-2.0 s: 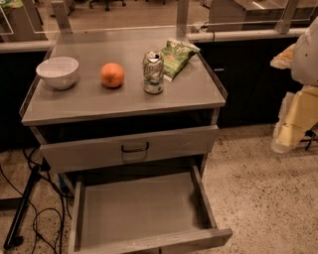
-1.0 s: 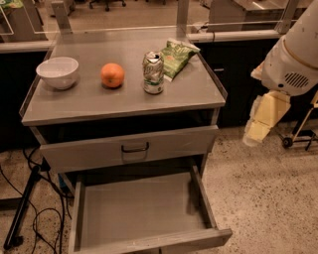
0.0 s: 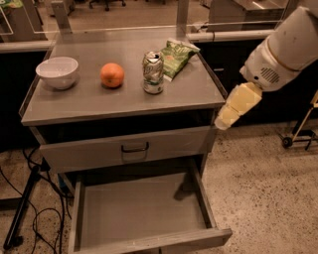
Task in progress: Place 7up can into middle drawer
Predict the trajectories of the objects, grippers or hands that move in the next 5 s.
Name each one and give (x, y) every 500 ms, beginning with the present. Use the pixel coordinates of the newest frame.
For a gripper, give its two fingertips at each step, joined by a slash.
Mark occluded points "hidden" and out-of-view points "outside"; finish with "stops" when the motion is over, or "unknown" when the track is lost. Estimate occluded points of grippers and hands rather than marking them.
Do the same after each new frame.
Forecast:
robot gripper with yellow fingers: (220, 126)/(241, 71) (213, 121)/(239, 71) (201, 114)/(230, 69) (188, 106)/(218, 66) (174, 98)/(207, 63) (170, 98)/(201, 63) (157, 95)/(188, 63) (152, 93)/(184, 62) (144, 89)/(177, 60) (134, 84)/(167, 58) (126, 80)/(157, 57)

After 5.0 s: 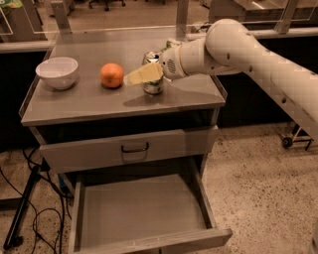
green and silver 7up can: (153, 73) (145, 75) (142, 76) (142, 75) (144, 74) (147, 72) (148, 71) (160, 77) (165, 84) (168, 91) (171, 98)
robot gripper with yellow fingers: (126, 80)/(157, 57) (131, 77)/(148, 62) (133, 76)/(144, 64) (133, 76)/(144, 65) (134, 74)/(146, 63) (136, 72)/(148, 61) (137, 71)/(149, 60) (148, 77)/(159, 66) (154, 84)/(164, 72) (156, 91)/(166, 79) (158, 98)/(169, 86)

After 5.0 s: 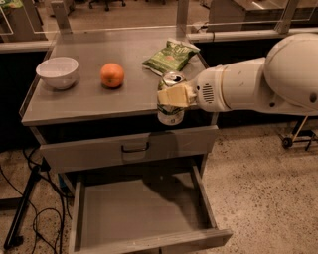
green and silver 7up can: (171, 98) (174, 115) (174, 123) (168, 133) (167, 137) (158, 151) (156, 156) (153, 168) (150, 180) (148, 181) (147, 185)
robot gripper with yellow fingers: (158, 98)/(169, 86) (162, 115)/(171, 103) (162, 122)/(172, 111) (156, 133)/(169, 123) (155, 136)/(168, 127) (146, 150)/(162, 142) (144, 154)/(161, 146) (141, 165)/(159, 159) (139, 177)/(158, 172) (137, 179)/(156, 174) (136, 182)/(156, 177)

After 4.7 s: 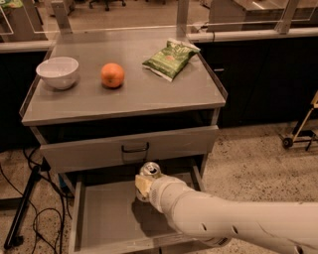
green and silver 7up can: (148, 182) (147, 187) (146, 191) (144, 198) (142, 199) (143, 198) (146, 196) (148, 195) (148, 196) (146, 199) (145, 202)
robot gripper with yellow fingers: (137, 179)/(156, 174) (136, 183)/(155, 179) (135, 187)/(155, 184) (133, 194)/(153, 191) (132, 194)/(152, 192) (133, 192)/(153, 192) (137, 189)/(156, 190) (138, 188)/(157, 190) (139, 190)/(158, 191) (138, 193)/(157, 195) (136, 196)/(155, 198)

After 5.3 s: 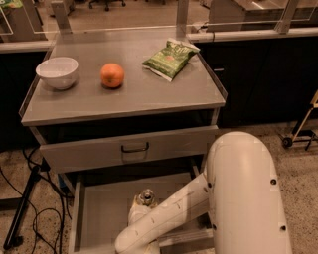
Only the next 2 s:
robot gripper with yellow fingers: (136, 197)/(155, 199) (136, 197)/(155, 200) (132, 197)/(157, 201) (127, 197)/(162, 202) (121, 196)/(166, 204)

